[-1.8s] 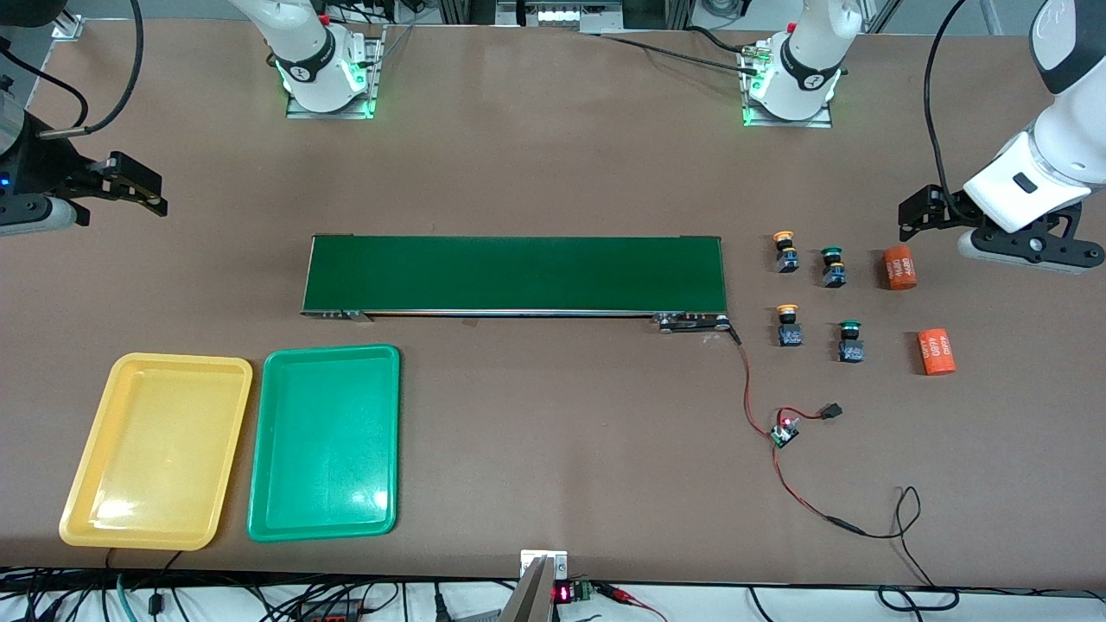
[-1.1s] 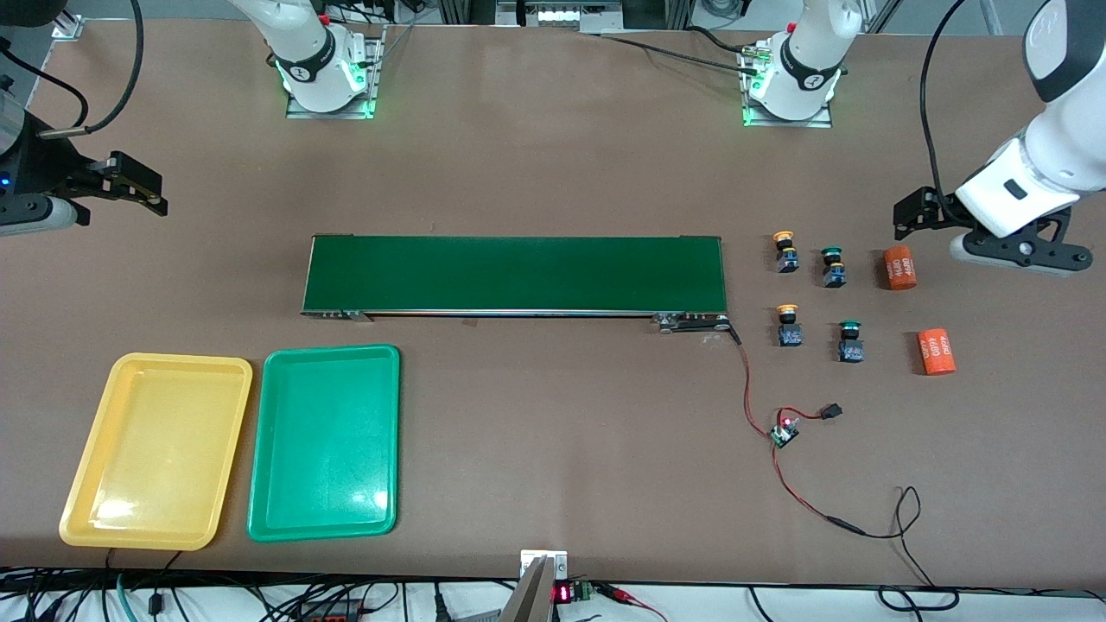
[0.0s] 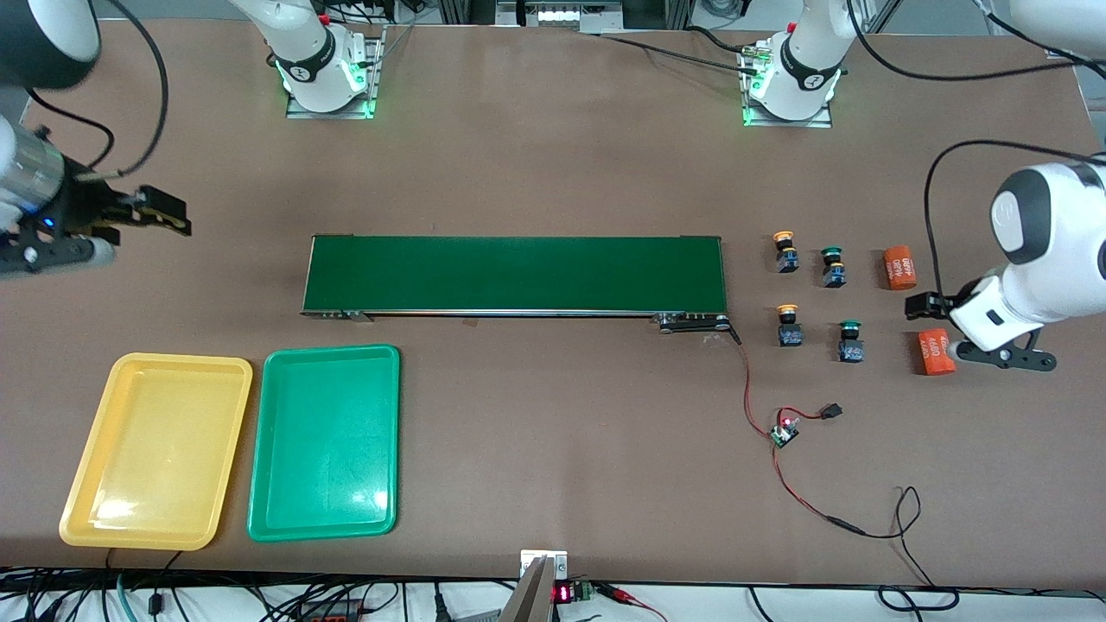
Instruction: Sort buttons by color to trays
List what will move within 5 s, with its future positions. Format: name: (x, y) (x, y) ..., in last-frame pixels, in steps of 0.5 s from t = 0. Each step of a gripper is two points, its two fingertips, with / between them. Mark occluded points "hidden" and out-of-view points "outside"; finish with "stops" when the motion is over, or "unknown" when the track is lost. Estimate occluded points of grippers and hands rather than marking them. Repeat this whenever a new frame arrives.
orange cylinder: (935, 351) (935, 351) (938, 352) (914, 336) (812, 323) (714, 285) (691, 276) (678, 271) (665, 267) (655, 265) (645, 264)
robot's left gripper: (909, 315)/(964, 322) (930, 343)/(982, 350) (923, 343)/(958, 347) (905, 326)/(930, 332) (820, 297)/(842, 314) (726, 260)/(736, 284) (687, 250)/(689, 274) (693, 238)/(698, 283) (765, 242)/(785, 289) (849, 250)/(886, 289) (886, 247)/(935, 267)
robot's right gripper: (121, 239)/(186, 230) (153, 264)/(211, 257) (152, 263)/(211, 255) (157, 259)/(215, 251) (159, 260)/(217, 251) (161, 260)/(219, 251) (163, 260)/(221, 251) (163, 260)/(221, 251) (166, 259)/(224, 249) (185, 252)/(242, 240) (201, 242)/(255, 231)

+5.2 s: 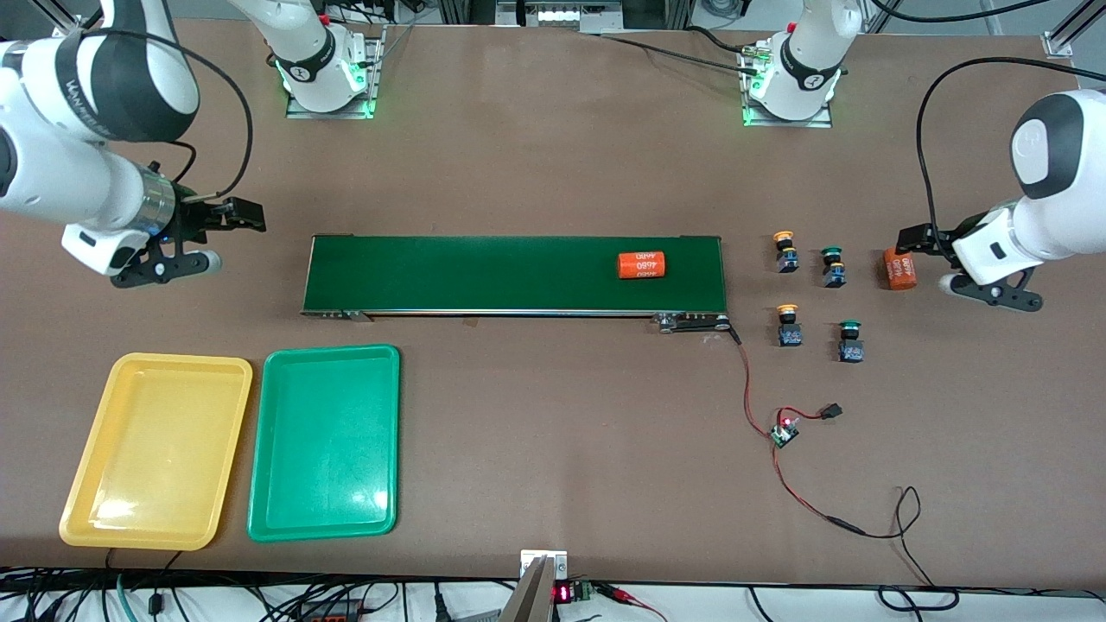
orange cylinder: (641, 264) (632, 264) (622, 264) (612, 264) (603, 264) (594, 264) (585, 264) (575, 264) (564, 264) (555, 264) (546, 264)
orange cylinder: (899, 268) (899, 268) (899, 268) (899, 268) (904, 268) (919, 276) (946, 263) (936, 259) (888, 265) (836, 273) hidden
robot's left gripper: (898, 250)/(949, 263) (921, 254)/(973, 258) (905, 262)/(952, 263) (891, 264)/(936, 264) (888, 263)/(918, 264) (902, 273)/(925, 273) (929, 255)/(954, 257) (922, 247)/(948, 253) (879, 246)/(901, 263) (779, 258)/(792, 283) (700, 263)/(704, 288)
robot's right gripper: (206, 238)/(260, 227) (225, 221)/(277, 211) (238, 216)/(289, 206) (246, 229)/(299, 218) (293, 240)/(344, 232) (298, 245)/(349, 238) stops

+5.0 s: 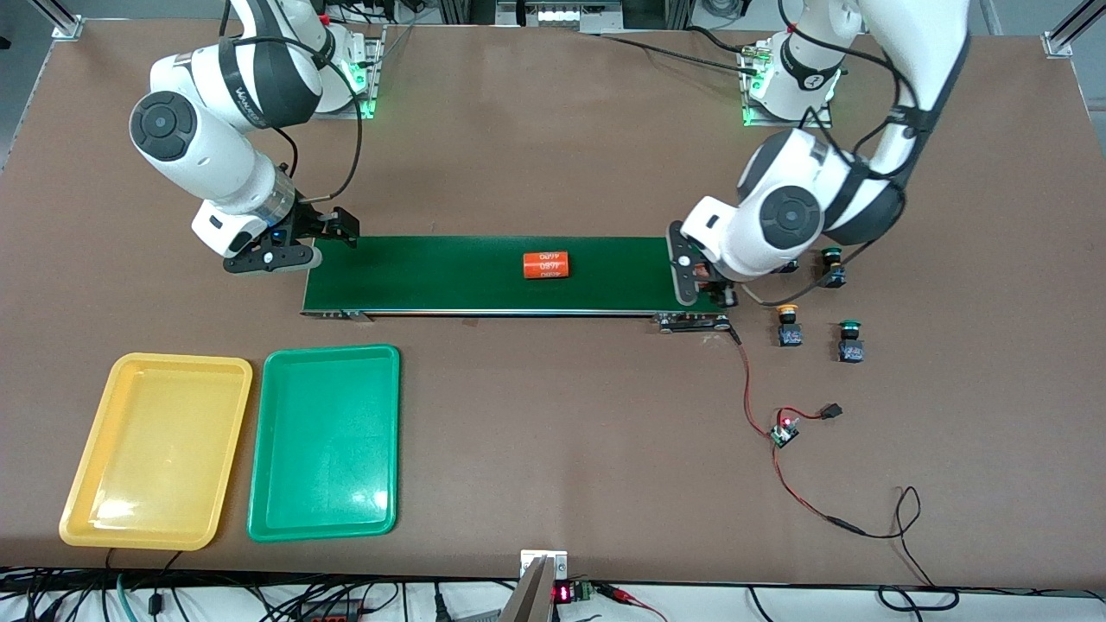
orange cylinder: (546, 264) (536, 264) (525, 264) (515, 264) (505, 264) (495, 264) (486, 264) (476, 264) (466, 264) (455, 264) (447, 264)
orange cylinder: hidden (662, 264) (665, 271) (661, 270) (651, 268) (640, 268) (631, 268) (621, 268) (612, 268) (601, 268) (592, 268)
yellow push button: (788, 325) (788, 325) (788, 325) (788, 325) (788, 325) (788, 325) (788, 325) (788, 325) (790, 325) (796, 325) (782, 301)
robot's left gripper: (703, 263)/(707, 288) (680, 252)/(681, 276) (680, 248)/(684, 284) (716, 238)/(736, 283) (751, 250)/(800, 272) (808, 298)/(860, 305) (779, 334)/(826, 340) (769, 331)/(810, 335) (778, 338)/(797, 340) (785, 339)/(804, 341) (776, 316)/(797, 319)
robot's right gripper: (300, 251)/(351, 244) (300, 251)/(351, 245) (302, 252)/(352, 246) (302, 252)/(353, 246) (302, 252)/(353, 246) (302, 253)/(353, 246) (302, 253)/(353, 246) (303, 252)/(353, 246) (304, 252)/(354, 246) (315, 250)/(366, 245) (355, 240)/(405, 239)

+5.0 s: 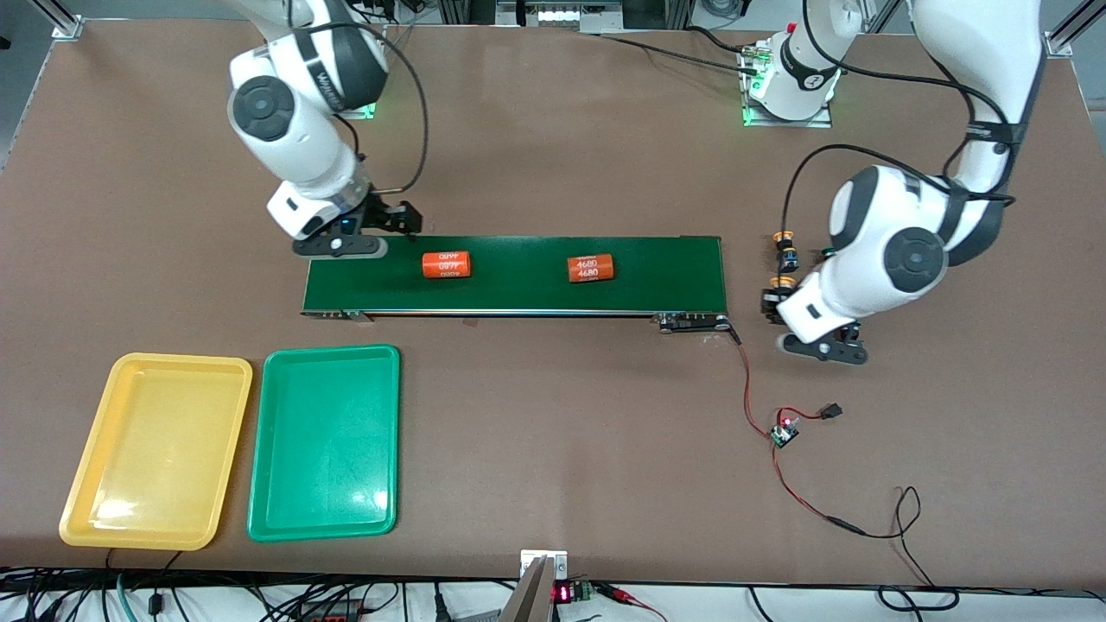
orange cylinder: (446, 264) (435, 264) (426, 264) (416, 264) (407, 264) (398, 264) (388, 264) (379, 264) (369, 264) (359, 264) (350, 264)
orange cylinder: (591, 268) (581, 268) (570, 268) (560, 268) (551, 268) (542, 268) (531, 268) (522, 268) (512, 268) (502, 268) (493, 268)
yellow push button: (781, 299) (736, 283) (667, 271) (645, 268) (635, 268) (625, 268) (616, 268) (607, 268) (597, 268) (587, 268) (576, 268)
yellow push button: (786, 252) (786, 252) (786, 252) (786, 252) (786, 252) (786, 252) (786, 252) (786, 253) (786, 254) (780, 249) (693, 263)
robot's left gripper: (770, 314)/(791, 318) (724, 300)/(745, 303) (654, 285)/(674, 287) (637, 279)/(663, 281) (682, 272)/(732, 272) (786, 263)/(837, 259) (780, 259)/(825, 255) (766, 262)/(804, 259) (778, 269)/(793, 268) (777, 266)/(794, 266) (681, 273)/(698, 274)
robot's right gripper: (360, 239)/(411, 239) (408, 231)/(457, 234) (411, 231)/(460, 234) (411, 231)/(460, 234) (414, 232)/(463, 234) (444, 229)/(491, 232) (461, 231)/(509, 233) (462, 234)/(509, 237) (456, 237)/(504, 238) (448, 245)/(497, 242) (440, 242)/(489, 239)

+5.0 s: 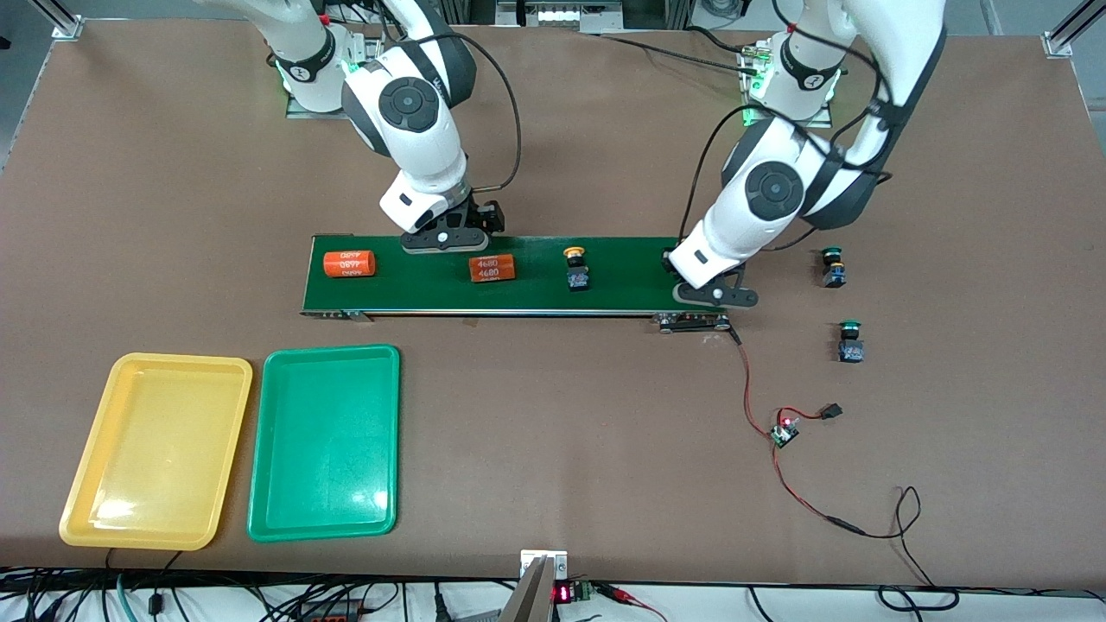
orange cylinder: (349, 264) (339, 264) (328, 263) (318, 263) (307, 263) (277, 275) (254, 284) stops
orange cylinder: (493, 268) (482, 268) (470, 268) (459, 268) (450, 268) (440, 268) (429, 268) (418, 268) (413, 268) hidden hidden
yellow push button: (575, 268) (567, 268) (555, 268) (544, 268) (535, 268) (524, 268) (514, 268) (504, 268) (484, 276) (450, 293) (397, 313)
yellow push button: (684, 264) (658, 273) (648, 275) (636, 275) (627, 275) (616, 275) (605, 275) (595, 275) (584, 275) (573, 275) (561, 275)
green push button: (833, 266) (833, 266) (833, 266) hidden (833, 266) (830, 267) (813, 266) (767, 260) (726, 261) (689, 267) (662, 271)
robot's left gripper: (677, 275)/(694, 277) (650, 286)/(668, 287) (672, 279)/(719, 277) (795, 266)/(846, 264) (814, 275)/(860, 273) (806, 277)/(845, 275) (822, 282)/(837, 281) (795, 278)/(812, 279) (698, 270)/(714, 270) (663, 280)/(680, 279) (682, 270)/(726, 265)
robot's right gripper: (439, 242)/(488, 239) (435, 243)/(484, 241) (435, 243)/(484, 241) (436, 243)/(485, 242) (434, 245)/(483, 244) (437, 248)/(487, 246) (465, 254)/(514, 252) (472, 260)/(519, 258) (482, 268)/(510, 266) (469, 286)/(490, 284) (370, 318)/(393, 316)

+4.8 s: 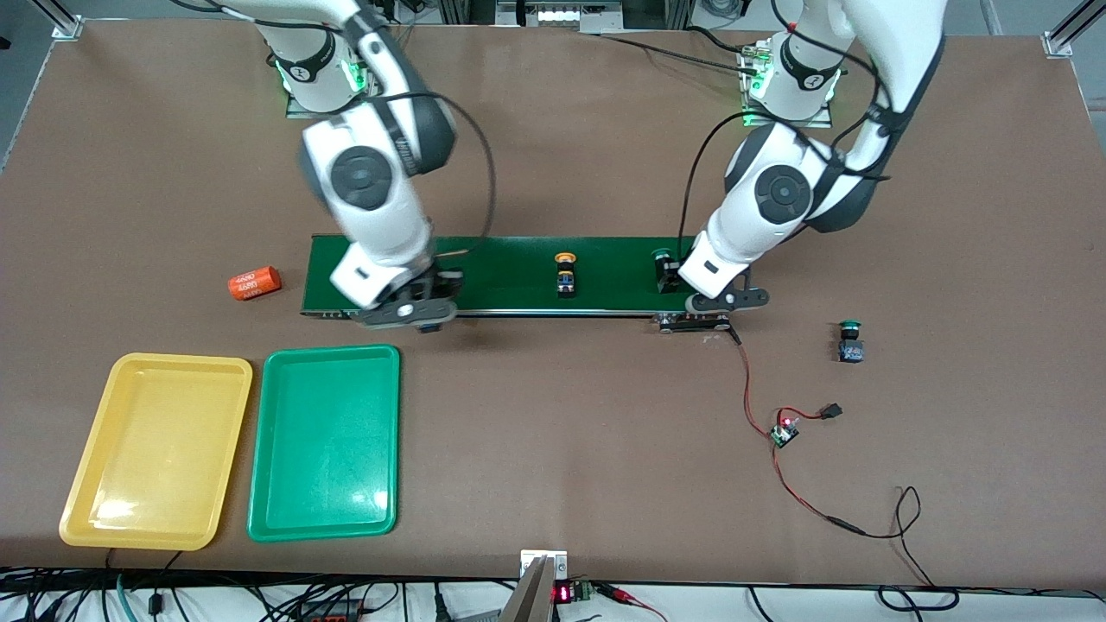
orange cylinder: hidden hidden hidden (356, 268) (346, 268) (336, 268) (330, 268) hidden hidden (266, 306) (267, 307)
yellow push button: (429, 304) (337, 331) (246, 357) (156, 384) (159, 390) stops
yellow push button: (565, 275) (554, 275) (543, 275) (532, 275) (522, 275) (511, 275) (500, 275) (489, 275) (478, 275) (467, 275) (457, 275)
green push button: (665, 271) (654, 271) (643, 270) (632, 270) (622, 270) (611, 270) (600, 270) (589, 270) (578, 270) (569, 270) (558, 270)
green push button: (850, 340) (850, 340) (850, 340) (850, 340) (849, 341) (846, 333) (810, 314) (739, 293) (667, 273) (655, 270) (647, 270)
robot's left gripper: (665, 284)/(697, 281) (754, 269)/(808, 266) (855, 308)/(908, 314) (845, 348)/(894, 359) (830, 348)/(864, 354) (838, 348)/(858, 351) (789, 312)/(810, 314) (688, 288)/(708, 289) (654, 280)/(673, 281) (652, 281)/(693, 280) (744, 268)/(799, 265)
robot's right gripper: (418, 305)/(440, 303) (282, 336)/(306, 333) (181, 359)/(204, 353) (142, 383)/(164, 375) (119, 391)/(143, 382) (107, 395)/(150, 380) (152, 380)/(198, 363) (268, 319)/(314, 308) (365, 280)/(412, 276) (405, 264)/(452, 263) (422, 272)/(468, 273)

